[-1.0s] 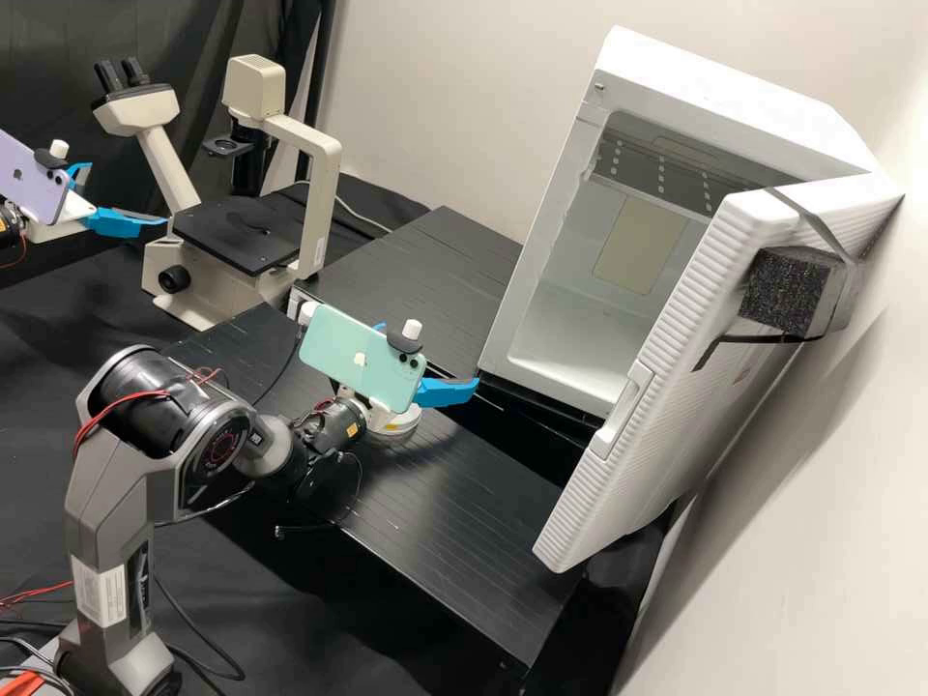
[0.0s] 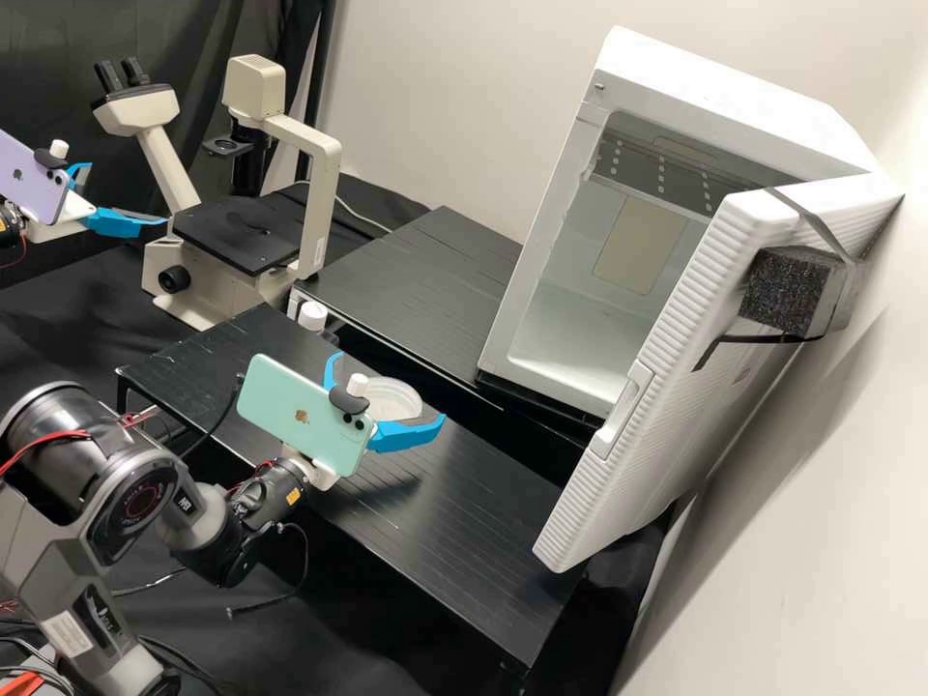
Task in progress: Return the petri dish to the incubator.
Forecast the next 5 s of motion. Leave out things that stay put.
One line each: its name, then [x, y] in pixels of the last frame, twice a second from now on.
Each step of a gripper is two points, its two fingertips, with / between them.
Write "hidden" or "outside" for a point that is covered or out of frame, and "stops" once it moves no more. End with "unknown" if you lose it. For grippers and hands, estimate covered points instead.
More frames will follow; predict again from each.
clear petri dish: [387, 407] [387, 407] [387, 407] [387, 407] [387, 407] [387, 406] [455, 397] [539, 381] [605, 348] [624, 345] [632, 358]
robot's right gripper: [438, 425]/[338, 363] [417, 452]/[320, 392] [425, 446]/[330, 387] [412, 431]/[352, 393] [413, 430]/[353, 393] [413, 430]/[353, 393] [439, 439]/[378, 400] [573, 400]/[513, 352] [632, 367]/[574, 323] [650, 361]/[595, 322] [651, 374]/[598, 335]

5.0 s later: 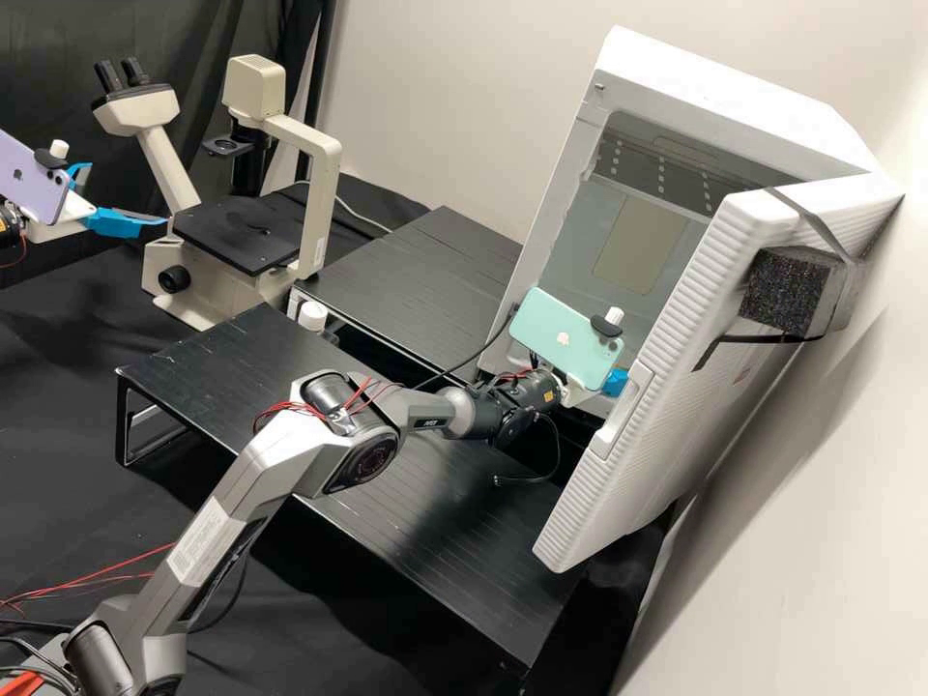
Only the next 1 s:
robot's right gripper: [651, 374]/[598, 335] [659, 385]/[577, 323] [651, 392]/[568, 327]

